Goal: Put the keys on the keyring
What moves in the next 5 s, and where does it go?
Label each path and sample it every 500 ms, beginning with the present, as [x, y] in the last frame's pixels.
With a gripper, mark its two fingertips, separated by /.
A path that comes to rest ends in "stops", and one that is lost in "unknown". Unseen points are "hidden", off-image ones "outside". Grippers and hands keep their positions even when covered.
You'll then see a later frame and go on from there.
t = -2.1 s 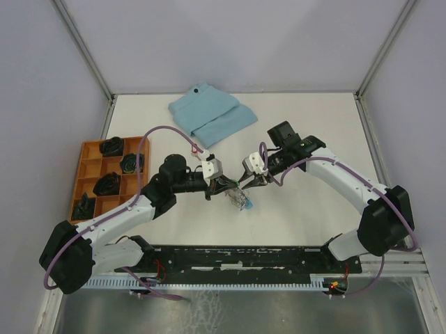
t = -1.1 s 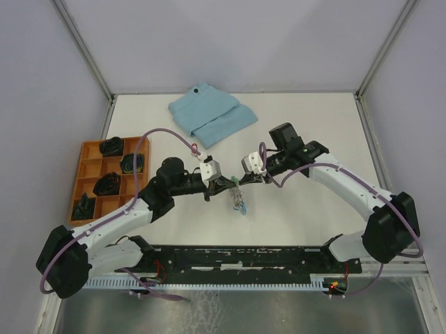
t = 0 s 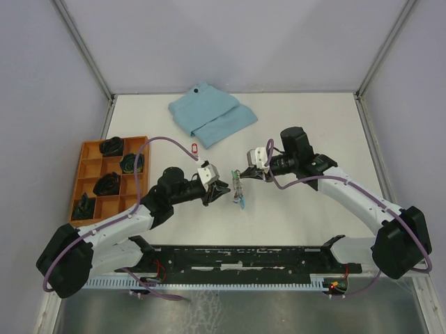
large metal keyring with blue handle: [238, 191] [242, 191] [240, 193] [244, 189] [245, 191] [245, 196] [245, 201] [245, 203] [245, 203] [246, 200] [260, 181]
key with green tag: [235, 175] [235, 175] [236, 175] [236, 175] [238, 177] [232, 186] [224, 197] [221, 203] [220, 205] hidden [235, 192]
robot's left gripper: [229, 186]/[230, 189] [233, 176]/[235, 183] [237, 178]/[237, 180] [237, 179]/[237, 179] [237, 179]/[237, 179] [240, 180]/[240, 180] [240, 180]/[240, 180] [238, 179]/[238, 179] [214, 188]/[221, 193] [208, 182]/[217, 184] [223, 173]/[232, 174]
robot's right gripper: [240, 176]/[240, 176] [241, 176]/[241, 176] [241, 176]/[241, 176] [242, 174]/[242, 174] [242, 176]/[242, 176] [243, 180]/[243, 178] [244, 181]/[244, 178] [244, 183]/[244, 179] [235, 210]/[236, 201] [231, 220]/[234, 206] [256, 191]/[267, 181]

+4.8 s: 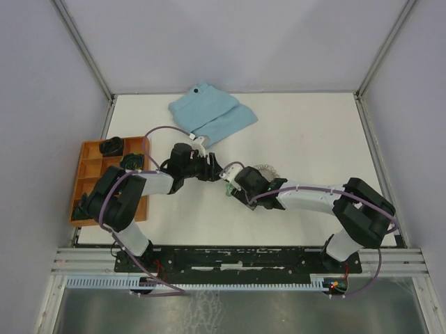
large metal keyring with blue handle: [256, 182] [268, 181] [274, 181] [273, 181] [272, 181] [272, 180] [273, 181] [272, 182] [271, 182] [274, 179] [275, 179]
key with green tag: [229, 189] [248, 199] [261, 205] [262, 206] [262, 205] [262, 203] [264, 202] [265, 201] [266, 202] hidden hidden
robot's left gripper: [218, 173]/[227, 174] [236, 179]/[245, 181] [246, 195]/[253, 196] [241, 192]/[250, 194] [242, 192]/[250, 193] [254, 200]/[258, 202] [259, 206]/[263, 207] [245, 180]/[250, 183] [247, 175]/[251, 182] [233, 174]/[239, 179] [221, 172]/[228, 176]
robot's right gripper: [249, 199]/[257, 188] [252, 187]/[267, 179] [265, 200]/[277, 198] [270, 203]/[280, 202] [267, 200]/[271, 200] [268, 199]/[268, 199] [270, 200]/[270, 200] [272, 185]/[272, 185] [269, 193]/[278, 191] [262, 201]/[278, 201] [256, 195]/[270, 197]

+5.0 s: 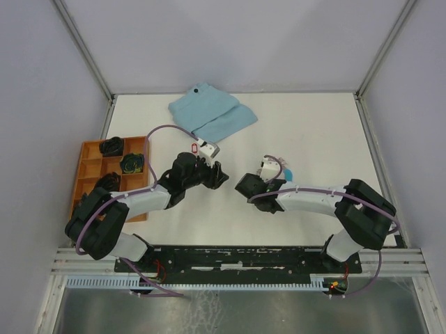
large metal keyring with blue handle: [275, 179] [274, 178] [274, 178] [273, 178] [261, 180] [252, 182] [248, 186] [243, 190] stops
robot's left gripper: [221, 172]/[228, 176] [221, 171]/[227, 176] [222, 172]/[229, 177] [229, 176]/[234, 181] [237, 169]/[241, 176] [245, 168]/[248, 178] [246, 169]/[248, 177] [243, 175]/[244, 178] stops
robot's right gripper: [256, 195]/[270, 198] [262, 197]/[270, 199] [272, 197]/[272, 197] [272, 195]/[272, 195] [269, 180]/[269, 180] [262, 176]/[262, 176] [254, 174]/[254, 174] [250, 174]/[250, 174] [247, 176]/[247, 176] [246, 175]/[246, 175] [251, 175]/[251, 175]

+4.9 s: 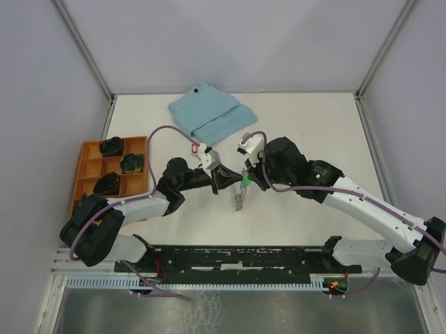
large metal keyring with blue handle: [241, 191] [237, 192] [235, 193] [235, 193] [236, 192] [236, 193] [236, 194] [234, 195] [233, 191] [234, 185] [234, 182]
key with green tag: [246, 181] [243, 184] [242, 186] [241, 187] [240, 187] [239, 188] [239, 188] [238, 188] [238, 187] hidden hidden
robot's left gripper: [243, 176]/[243, 176] [240, 177]/[240, 177] [239, 178]/[239, 178] [239, 180]/[239, 180] [238, 180]/[238, 180] [237, 180]/[237, 180] [237, 180]/[237, 180] [237, 180]/[237, 180] [235, 178]/[235, 178] [236, 174]/[236, 174] [236, 171]/[236, 171]
robot's right gripper: [249, 175]/[249, 175] [248, 178]/[255, 172] [244, 177]/[250, 170] [240, 176]/[241, 174] [245, 175]/[245, 175] [243, 177]/[245, 174] [238, 178]/[239, 175] [240, 177]/[240, 177] [243, 182]/[246, 178] [240, 190]/[247, 177] [237, 181]/[242, 169]

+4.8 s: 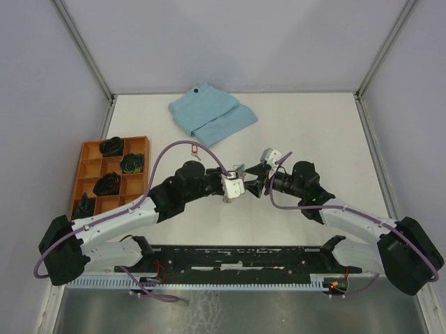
large metal keyring with blue handle: [233, 184] [236, 179] [235, 182] [237, 182] [237, 183] [237, 185] [241, 187] stops
robot's left gripper: [236, 172]/[236, 172] [235, 171]/[235, 171] [236, 168]/[236, 168] [236, 167]/[236, 167] [237, 169]/[237, 169] [237, 169]/[237, 169] [238, 173]/[238, 173] [227, 171]/[232, 180] [232, 172]/[236, 181] [237, 173]/[239, 179] [240, 177]/[241, 181]
robot's right gripper: [239, 183]/[245, 171] [234, 181]/[238, 172] [236, 173]/[239, 168] [238, 172]/[242, 166] [238, 171]/[242, 163] [240, 167]/[240, 167] [244, 169]/[244, 169] [246, 173]/[246, 173] stops

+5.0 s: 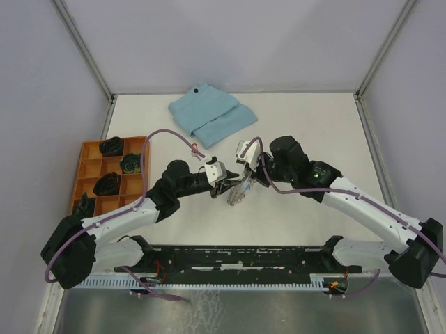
large metal keyring with blue handle: [240, 190] [241, 191] [241, 191] [244, 194] [244, 195] [245, 196] [243, 195] [240, 195] [240, 195] [242, 195] [251, 192]
key with green tag: hidden hidden hidden hidden hidden hidden hidden hidden [251, 189] [255, 189] [263, 185]
robot's left gripper: [240, 176]/[241, 181] [241, 176]/[242, 179] [239, 177]/[240, 180] [239, 174]/[240, 179] [245, 182]/[244, 187] [245, 187]/[245, 187] [244, 178]/[244, 178] [240, 175]/[240, 175] [241, 175]/[241, 175] [242, 171]/[242, 171] [236, 170]/[238, 176]
robot's right gripper: [247, 173]/[247, 173] [247, 171]/[247, 171] [247, 173]/[247, 173] [247, 179]/[247, 179] [246, 182]/[246, 182] [247, 183]/[247, 183] [254, 181]/[254, 181] [252, 182]/[252, 182] [250, 184]/[250, 184] [251, 186]/[251, 186] [254, 177]/[254, 177]

